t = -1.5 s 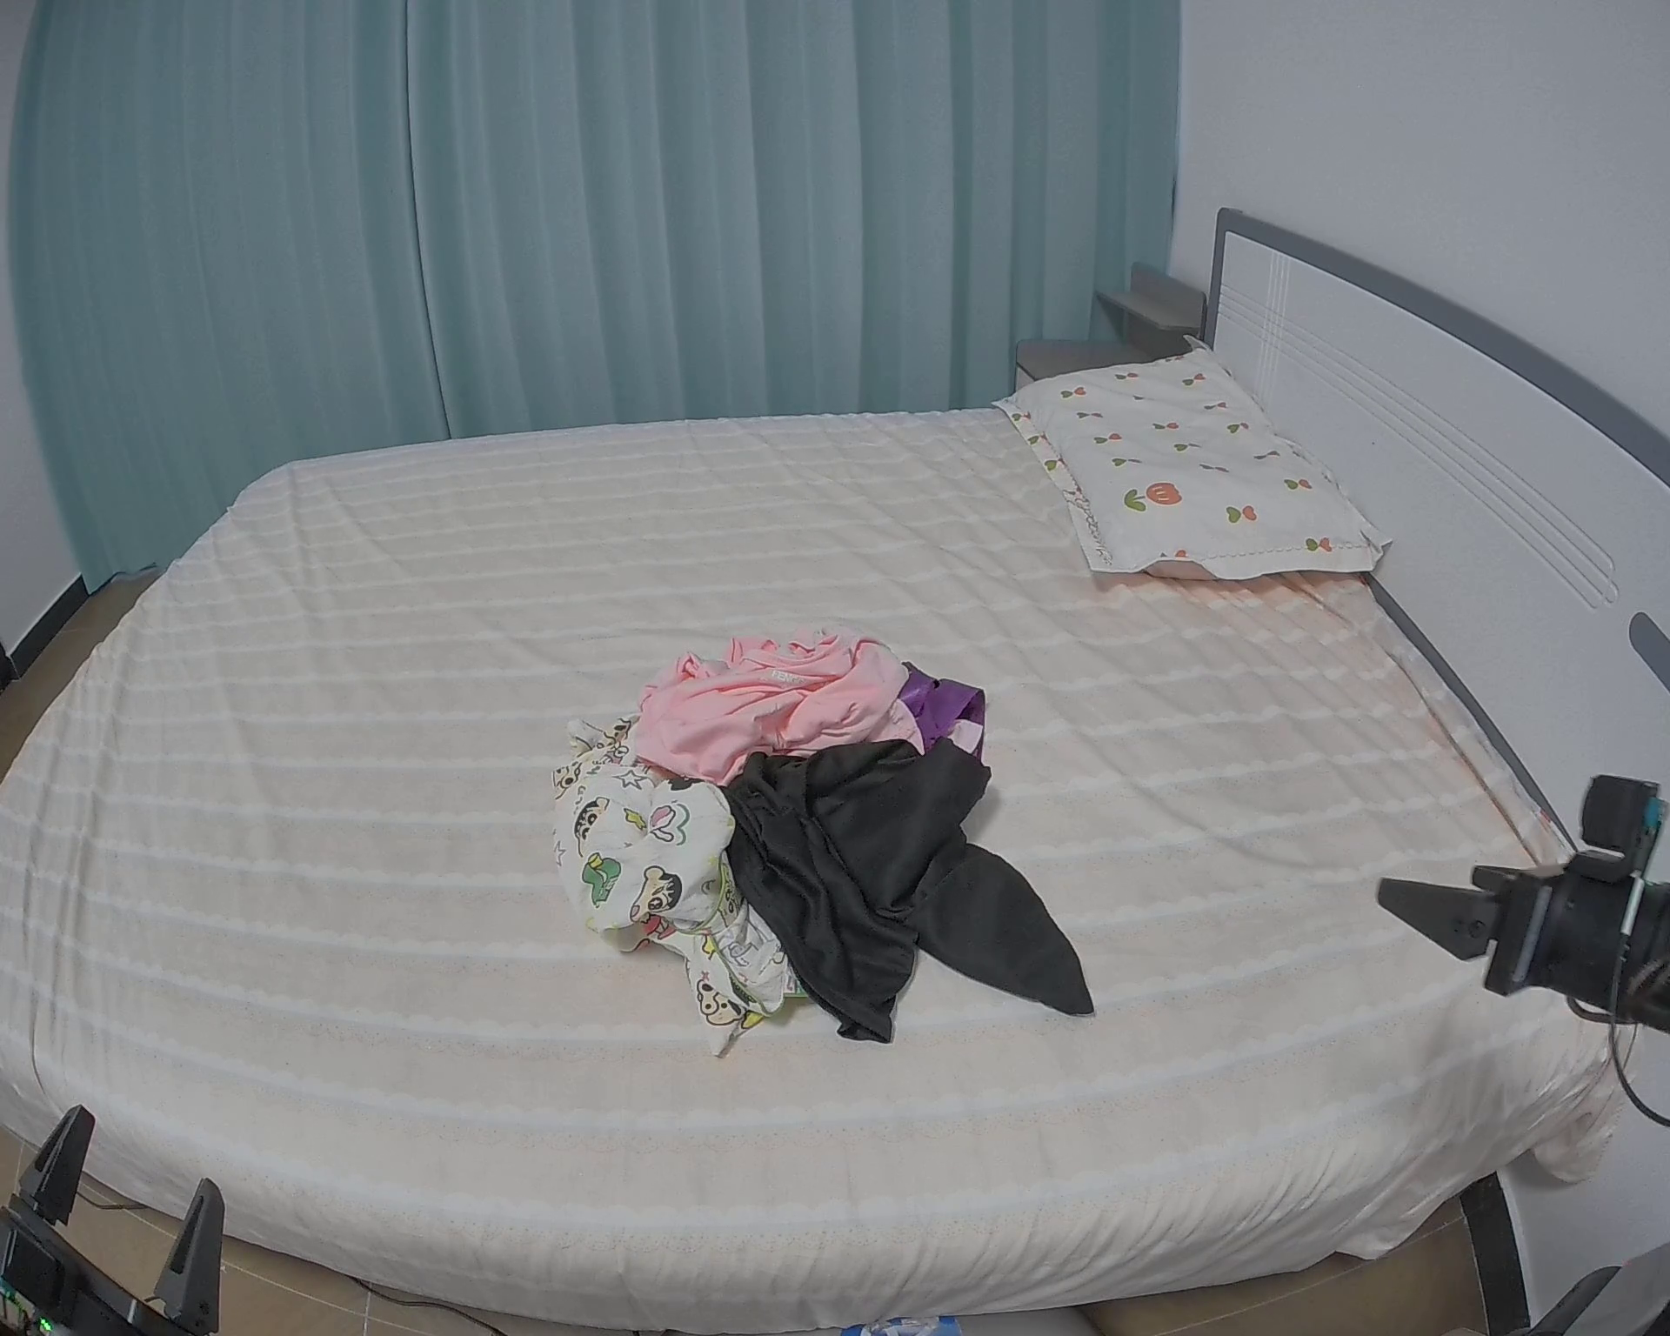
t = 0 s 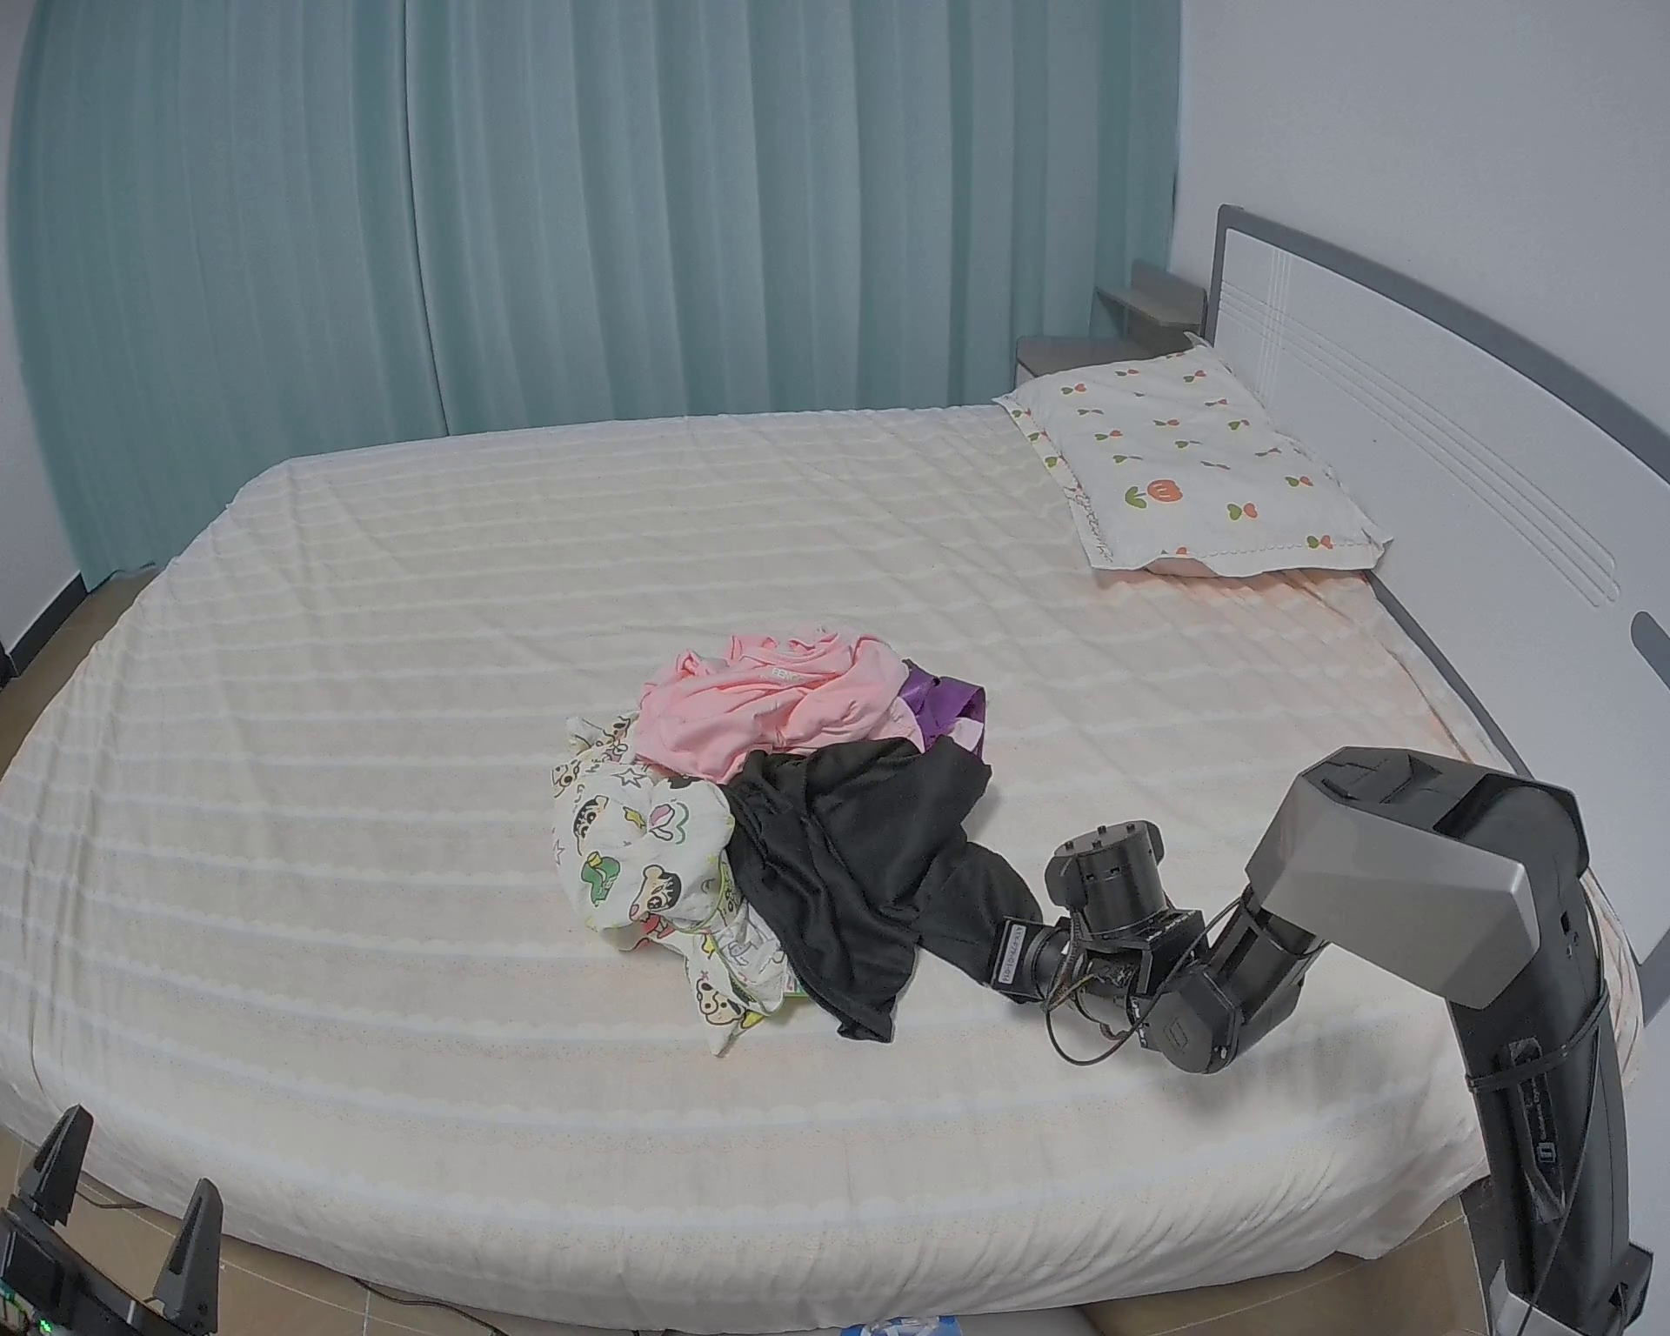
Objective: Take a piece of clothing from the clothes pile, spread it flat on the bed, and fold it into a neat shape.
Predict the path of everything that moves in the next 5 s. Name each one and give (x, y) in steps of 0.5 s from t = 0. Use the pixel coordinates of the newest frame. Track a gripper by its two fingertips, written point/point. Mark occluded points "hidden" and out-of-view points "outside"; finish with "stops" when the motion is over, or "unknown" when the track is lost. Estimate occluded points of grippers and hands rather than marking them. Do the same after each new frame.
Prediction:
black T-shirt: (882, 869) (887, 869) (904, 867) (917, 867) (923, 869) (924, 869) (924, 869) (924, 869) (925, 865) (928, 859) (945, 839)
robot's left gripper: (86, 1112)/(207, 1183) (73, 1101)/(187, 1167) (59, 945)/(166, 1015) (342, 905)/(482, 951) (649, 967)/(798, 957) (758, 1032)/(891, 1002) (786, 1011)/(895, 946) (810, 1006)/(920, 948) (826, 981)/(932, 934) (857, 988)/(865, 984) (796, 803)/(803, 796)
robot's right gripper: (1008, 932)/(1016, 934) (1069, 909)/(1075, 912) (1138, 900)/(1143, 904) (1168, 910)/(1172, 914) (1175, 918)/(1179, 922) (1170, 928)/(1174, 933) (1166, 933)/(1171, 937) (1164, 934)/(1168, 938) (1161, 936)/(1165, 941) (1160, 925)/(1164, 930) (1177, 719)/(1181, 725)

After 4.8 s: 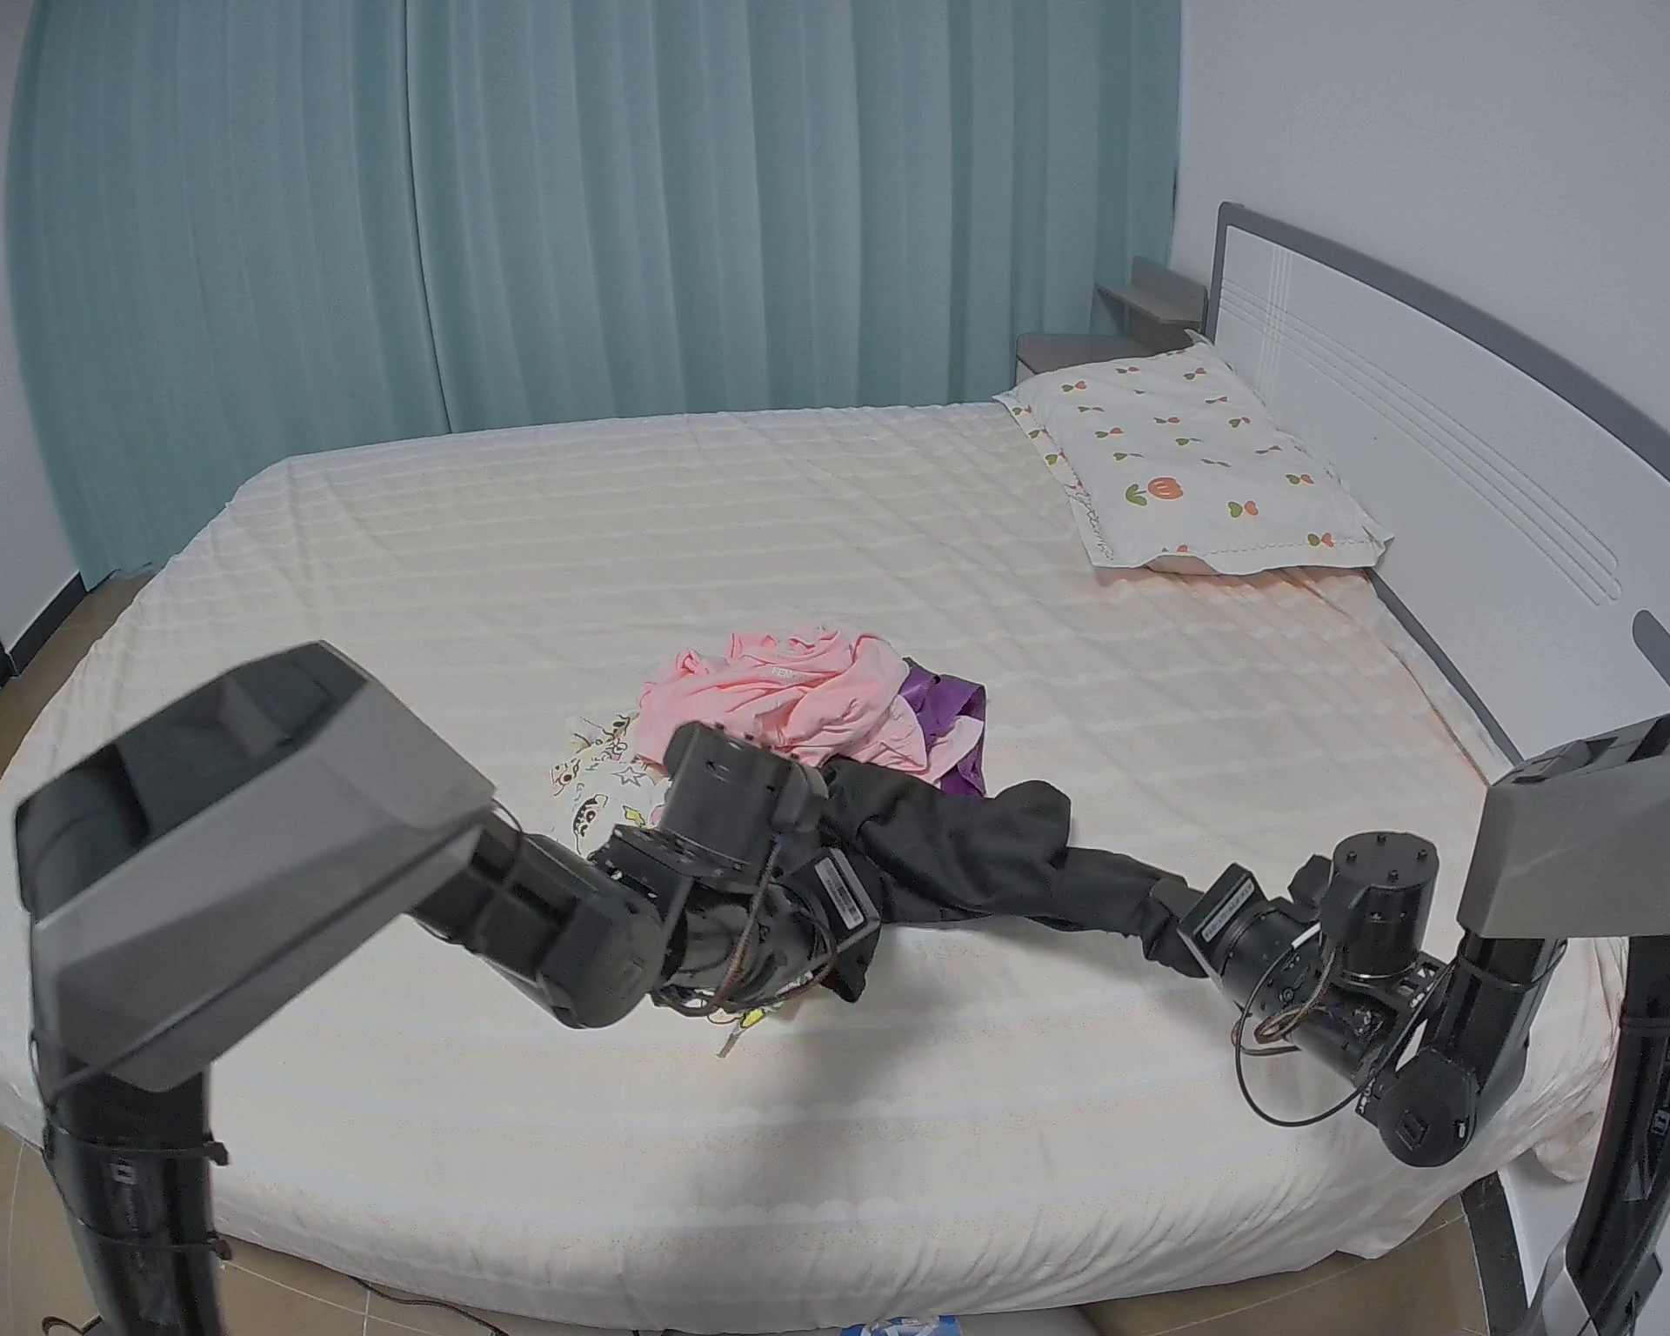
black T-shirt: (929, 856) (968, 813) (943, 841) (914, 868) (902, 855) (909, 844) (894, 874) (892, 897) (897, 919) stops
cartoon-print white garment: (673, 869) (681, 869) (684, 869) (686, 856) (682, 843) (719, 838) (805, 838) (908, 838) (1015, 836) (1036, 816) (1042, 803)
robot's left gripper: (842, 913)/(849, 908) (662, 651)/(669, 642) (625, 824)/(631, 815) (636, 888)/(642, 879) (630, 883)/(635, 875) (598, 841)/(604, 832) (594, 844)/(600, 835) (583, 836)/(589, 827) stops
robot's right gripper: (1165, 862)/(1168, 868) (1198, 527)/(1201, 533) (1071, 626)/(1075, 631) (1077, 678)/(1081, 682) (1082, 657)/(1086, 662) (1070, 621)/(1074, 626) (975, 684)/(980, 688) (951, 682)/(957, 686) stops

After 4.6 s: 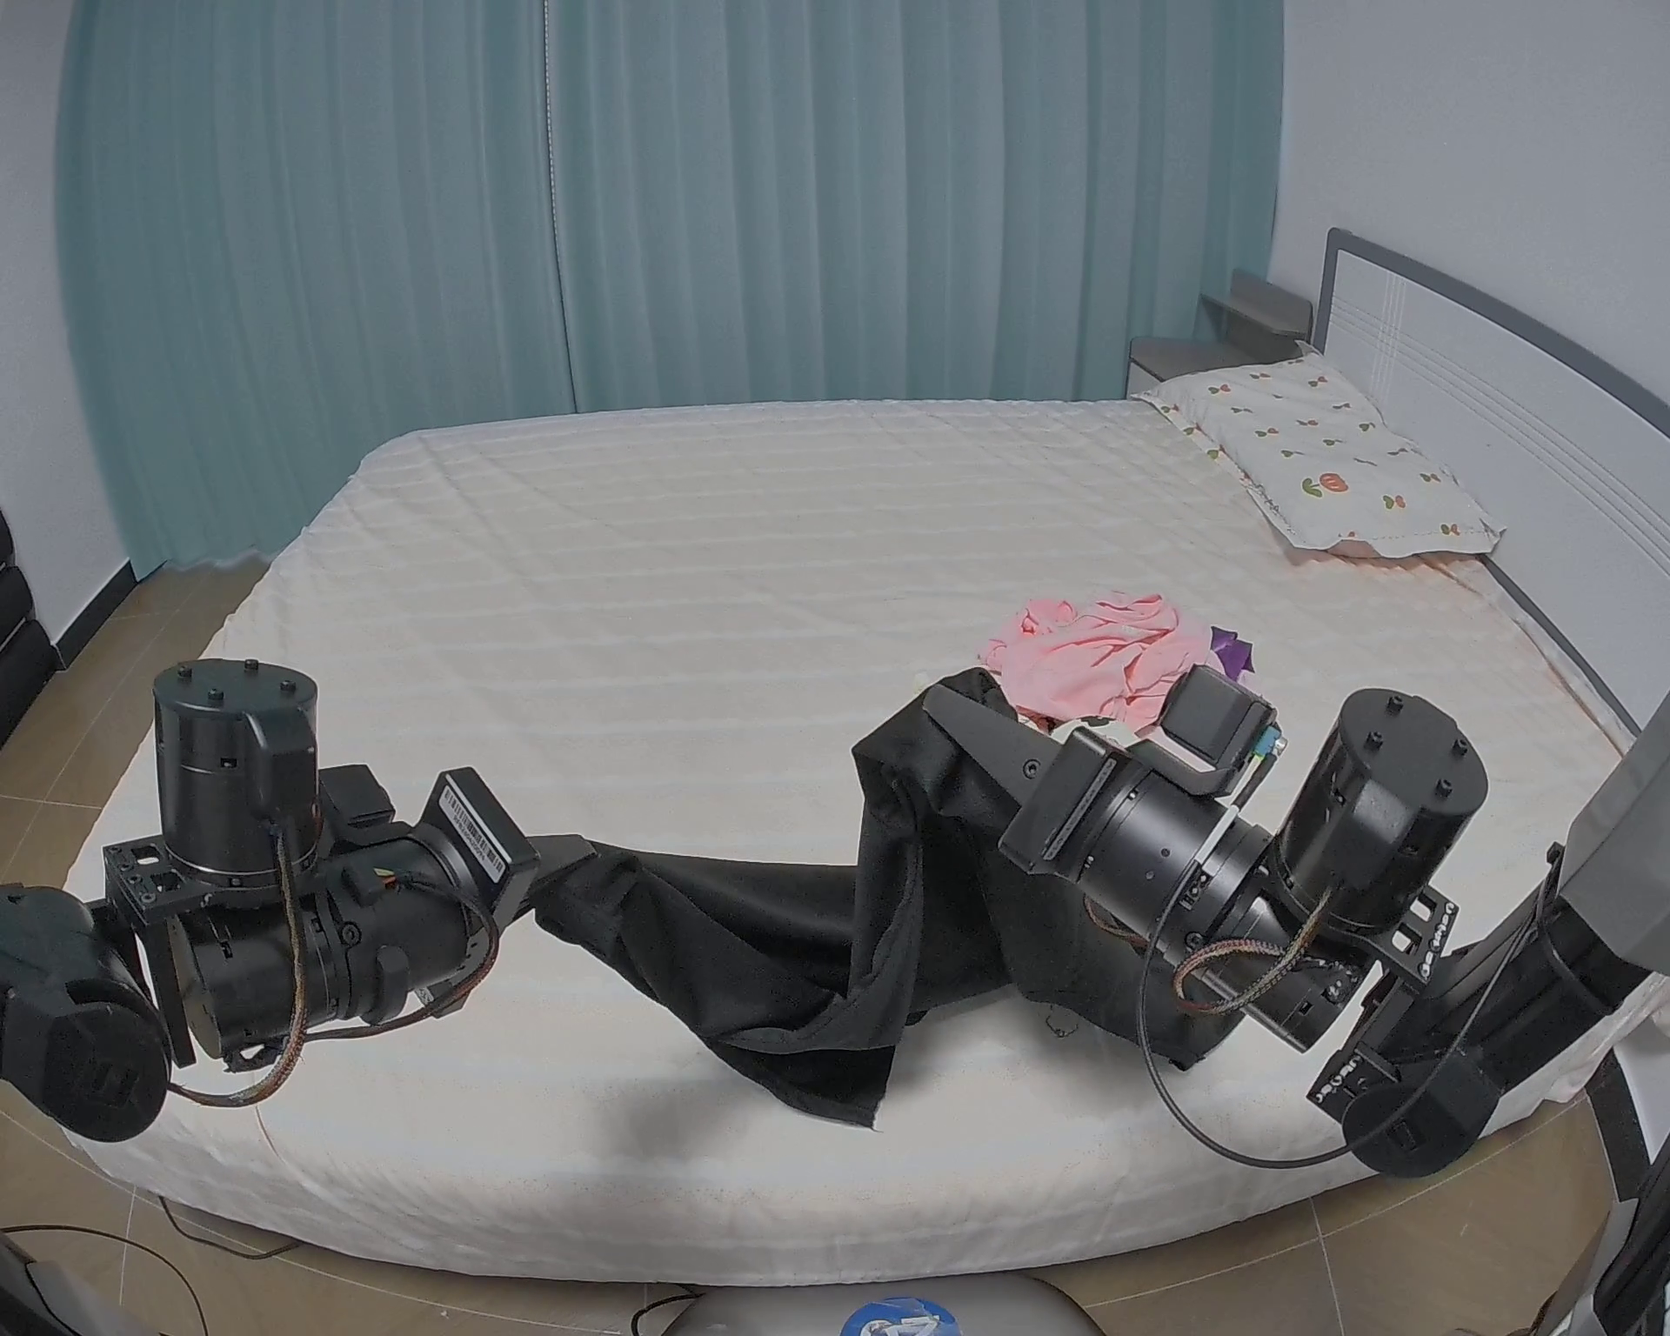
black T-shirt: (890, 921) (890, 916) (886, 919) (883, 923) (911, 950) (939, 930) (1002, 838) (992, 787) (959, 834) (947, 919) (950, 979)
cartoon-print white garment: (1036, 811) (1044, 801) (1116, 792) (1188, 782) (1250, 770) (1235, 726) hidden (1234, 725) (1255, 755) (1274, 788) (1279, 796)
robot's left gripper: (582, 857)/(587, 848) (575, 843)/(580, 834) (555, 826)/(560, 817) (534, 804)/(539, 794) (587, 861)/(592, 852) (578, 870)/(584, 860) (509, 663)/(513, 650) (567, 631)/(571, 619) (606, 654)/(610, 644) (640, 677)/(645, 665) (626, 777)/(677, 665)
robot's right gripper: (947, 687)/(953, 690) (946, 689)/(952, 692) (957, 676)/(963, 679) (968, 660)/(974, 663) (1067, 721)/(1073, 724) (1224, 704)/(1226, 707) (1466, 162)/(1463, 173) (1270, 237)/(1274, 244) (1174, 364)/(1179, 369) (1137, 483)/(1148, 491) (1114, 634)/(1190, 681)

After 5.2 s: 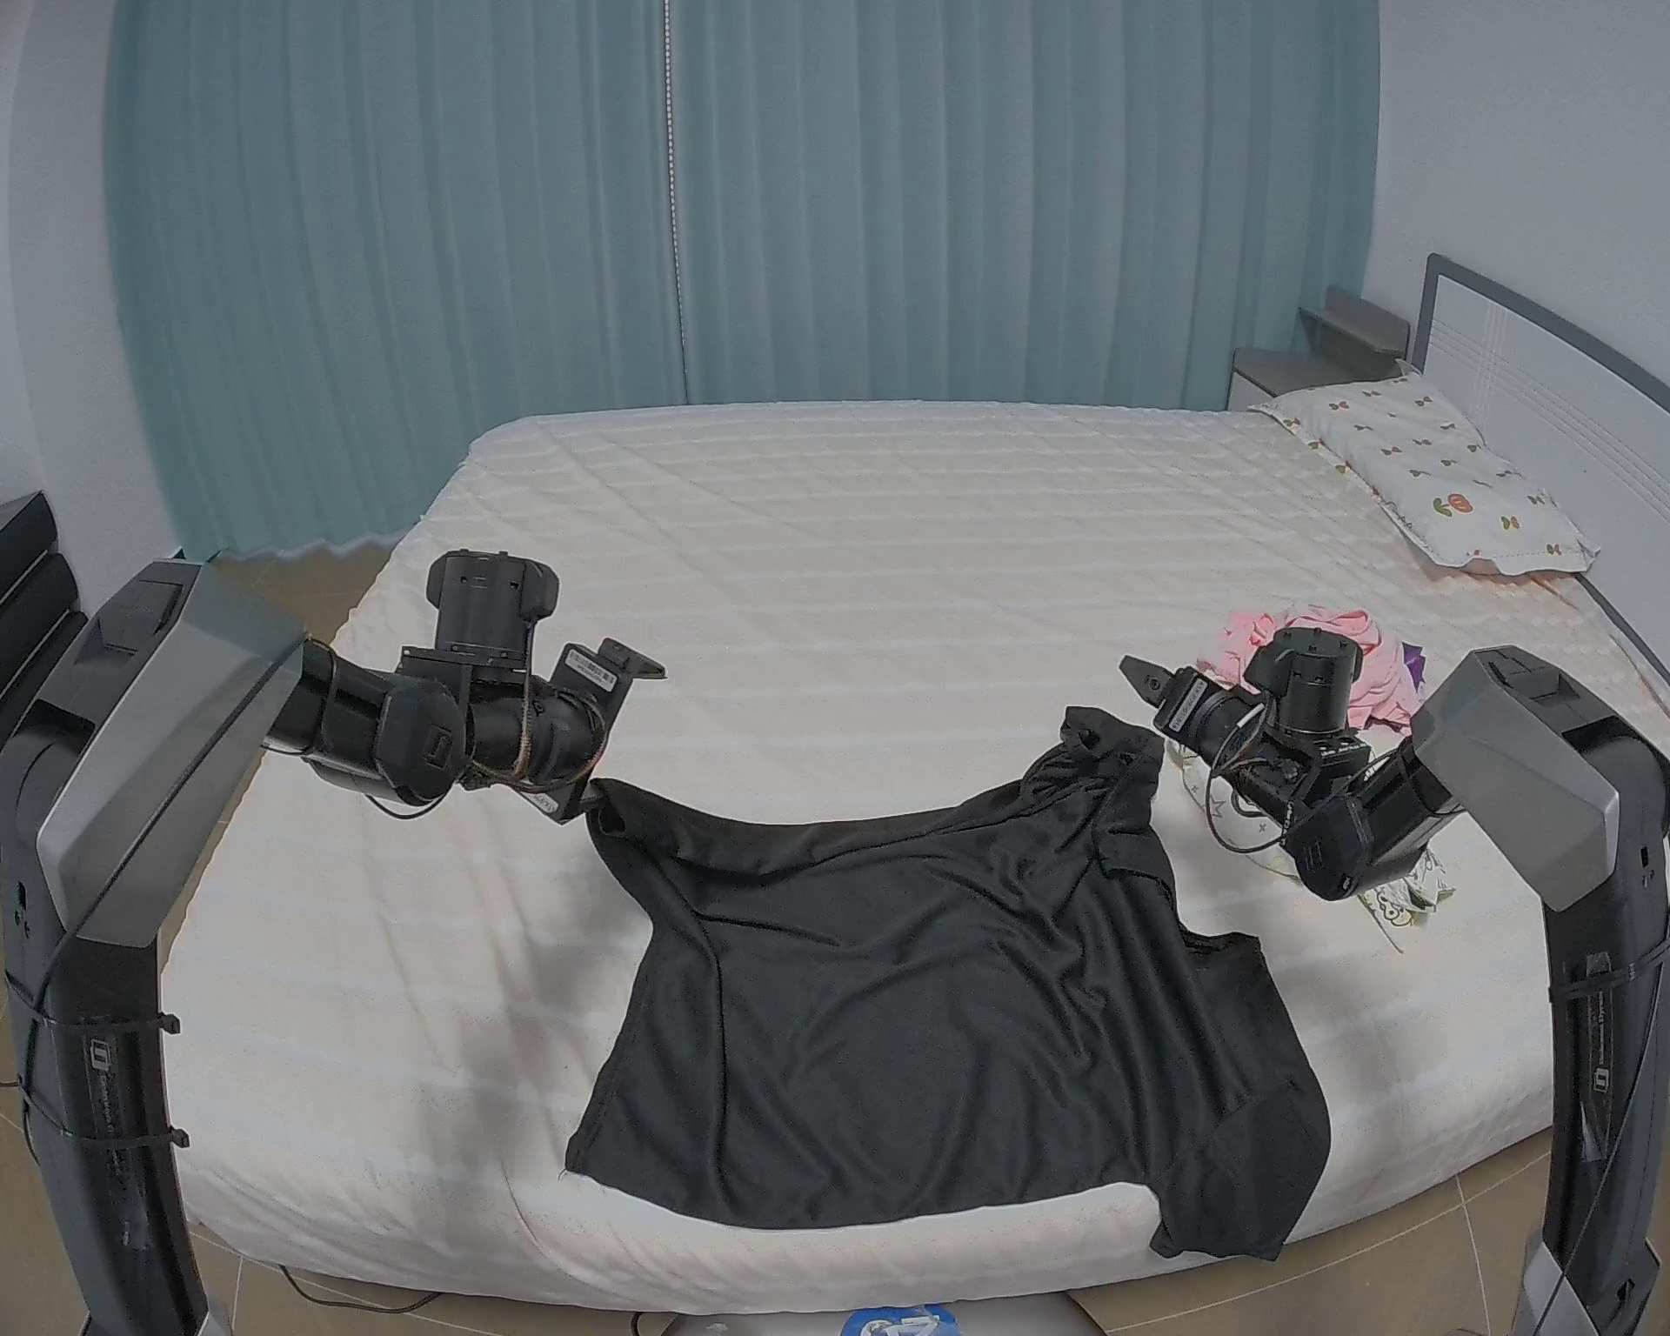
black T-shirt: (955, 997) (955, 1002) (955, 1002) (955, 1002) (955, 1002) (957, 992) (961, 979) (960, 968) (947, 965) (934, 963) (926, 963)
cartoon-print white garment: (1279, 796) (1279, 796) (1279, 796) (1295, 771) (1297, 773) (1296, 767) (1295, 757) stops
robot's left gripper: (598, 785)/(647, 675) (506, 750)/(542, 637) (494, 876)/(530, 754) (502, 911)/(535, 785) (522, 939)/(559, 813) (538, 971)/(591, 855) (542, 1080)/(639, 1009) (570, 1114)/(673, 1058) (567, 1095)/(574, 1091) (478, 1089)/(484, 1086) (464, 1090)/(471, 1088)
robot's right gripper: (1138, 664)/(1212, 712) (1157, 776)/(1228, 826) (1185, 762)/(1244, 827) (1333, 689)/(1377, 762) (1280, 732)/(1328, 803) (1242, 763)/(1294, 831) (1231, 800)/(1285, 865) (1227, 801)/(1281, 866) (1224, 817)/(1280, 881) (1221, 876)/(1284, 927) (1218, 925)/(1275, 968)

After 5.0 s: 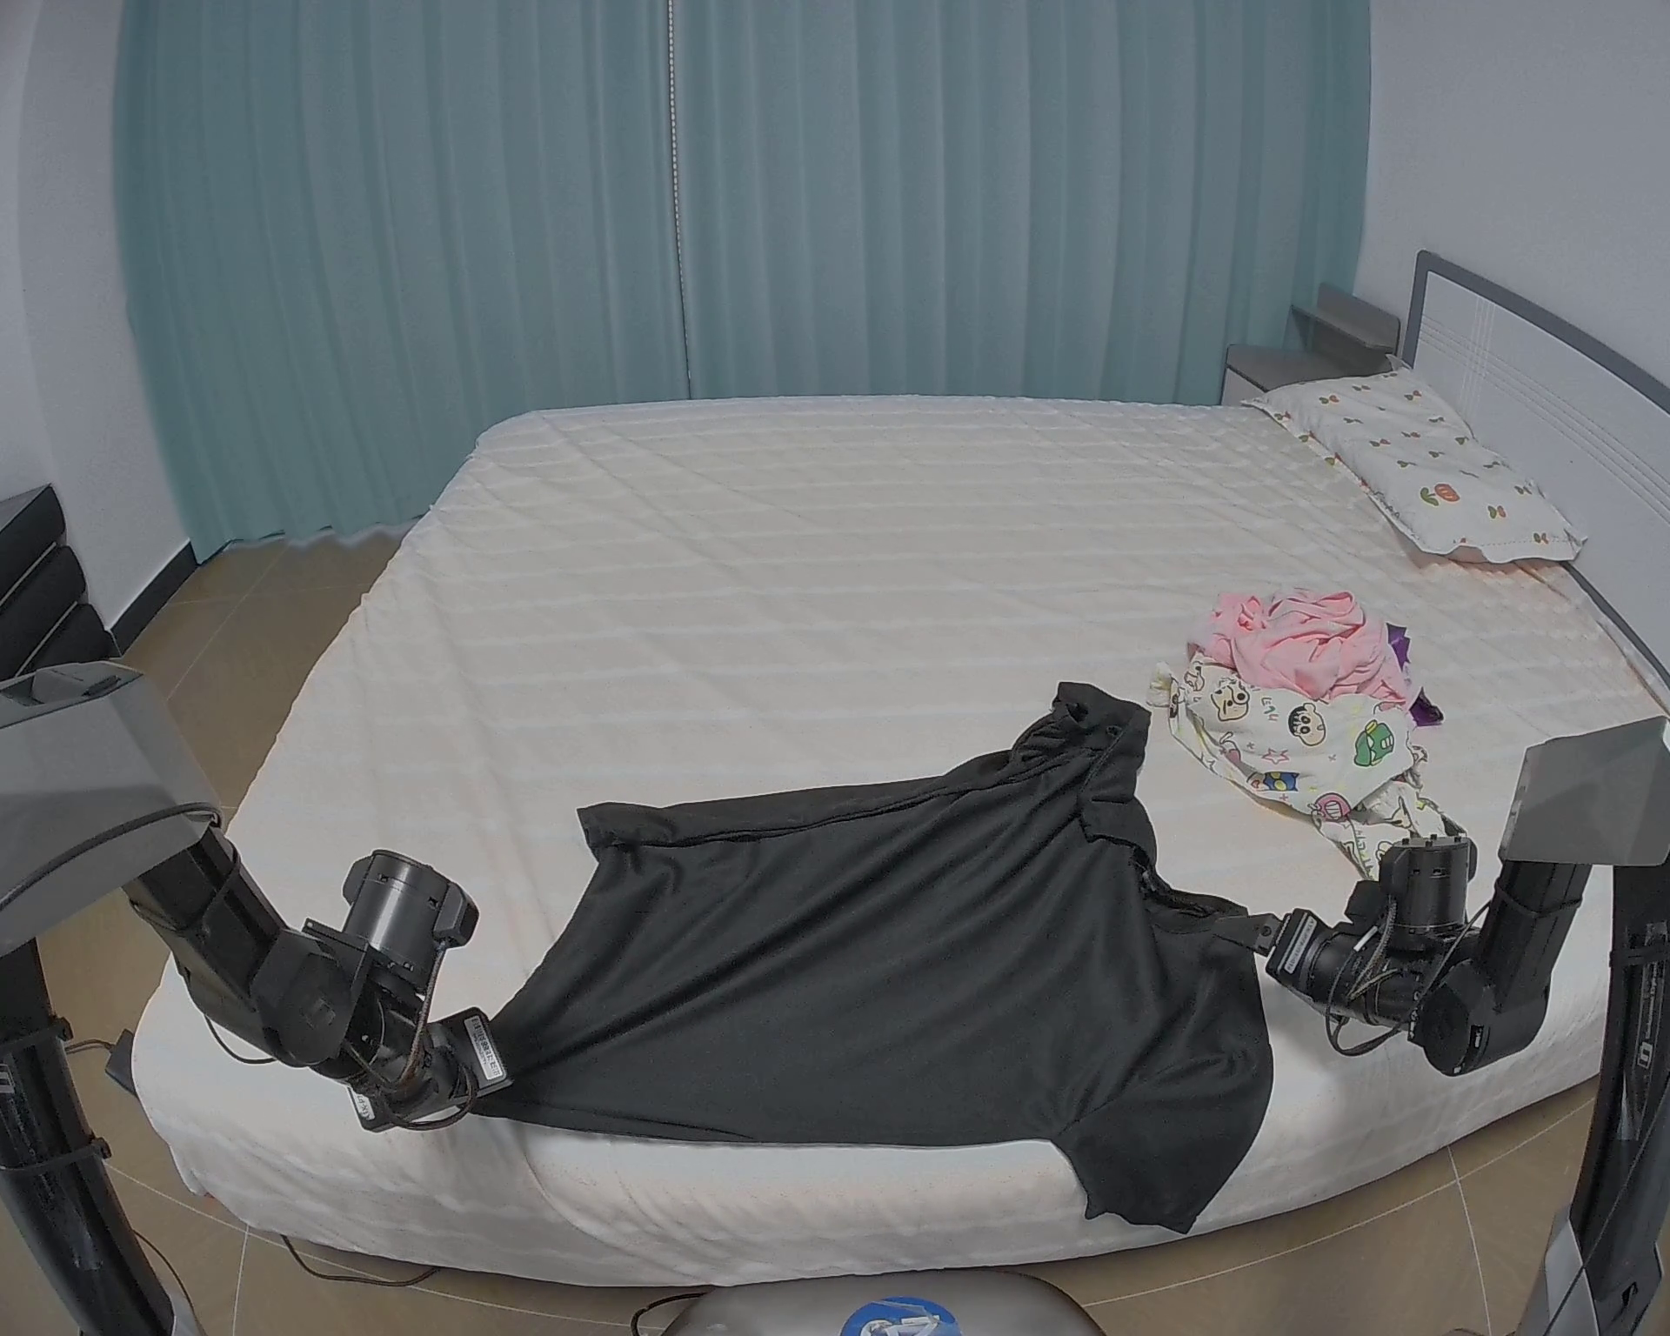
black T-shirt: (926, 963) (923, 957) (921, 947) (921, 947) (921, 947) (923, 949) (917, 975) (912, 989) (911, 992) (944, 989) (955, 1033)
cartoon-print white garment: (1299, 749) (1299, 749) (1299, 749) (1299, 749) (1299, 749) (1299, 749) (1299, 749) (1299, 749) (1299, 749) (1320, 751) (1340, 777)
robot's left gripper: (464, 1090)/(471, 1088) (482, 1087)/(488, 1084) (510, 1067)/(516, 1063) (507, 1068)/(513, 1065) (503, 1068)/(509, 1064) (494, 1093)/(500, 1090) (463, 1158)/(471, 1157) (424, 1161)/(530, 1138) (430, 1106)/(538, 1061) (432, 1090)/(536, 1037) (470, 1057)/(568, 990)
robot's right gripper: (1218, 925)/(1275, 968) (1230, 901)/(1232, 903) (1203, 809)/(1262, 855) (1215, 929)/(1275, 976) (1189, 982)/(1250, 1018) (1255, 1030)/(1259, 1032) (1295, 1062)/(1299, 1063) (1258, 1033)/(1313, 1053) (1255, 914)/(1302, 982) (1247, 908)/(1293, 976) (1233, 916)/(1280, 983)

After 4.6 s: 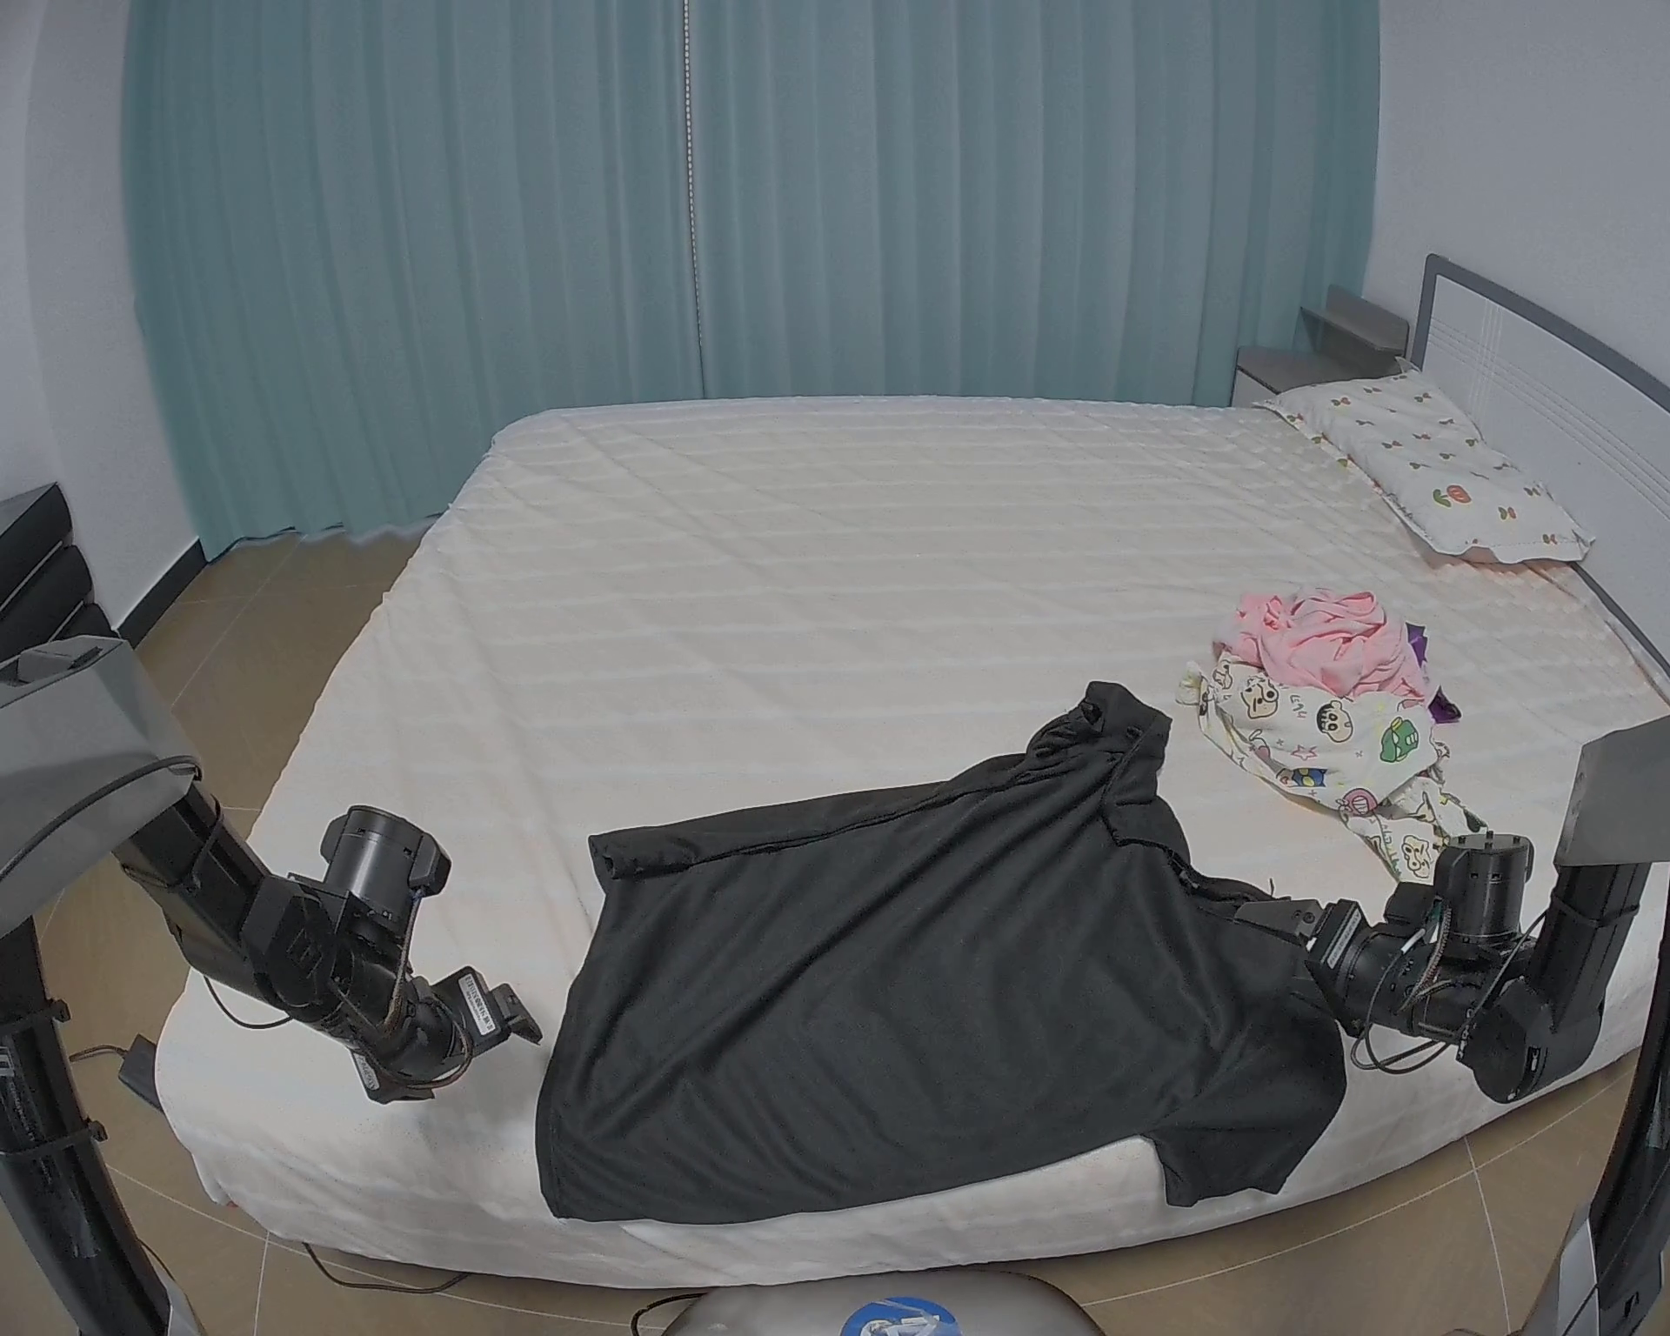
black T-shirt: (952, 989) (955, 1044) (950, 1072) (950, 1072) (950, 1072) (935, 1051) (928, 1026) stops
cartoon-print white garment: (1325, 751) (1344, 783) (1354, 804) stops
robot's left gripper: (436, 1086)/(539, 1032) (477, 1046)/(574, 976) (525, 968)/(613, 888) (580, 926)/(662, 847) (606, 913)/(627, 894) (585, 867)/(589, 862) (551, 776)/(554, 770) (550, 791)/(553, 785) (551, 802)/(554, 797) stops
robot's right gripper: (1246, 907)/(1292, 975) (1232, 917)/(1280, 984) (1224, 924)/(1273, 990) (1218, 928)/(1267, 992) (1217, 929)/(1267, 991) (1202, 845)/(1254, 909) (1126, 838)/(1196, 892) (1099, 812)/(1170, 870) (1061, 834)/(1137, 889) (1168, 791)/(1232, 854) (1195, 751)/(1253, 816)

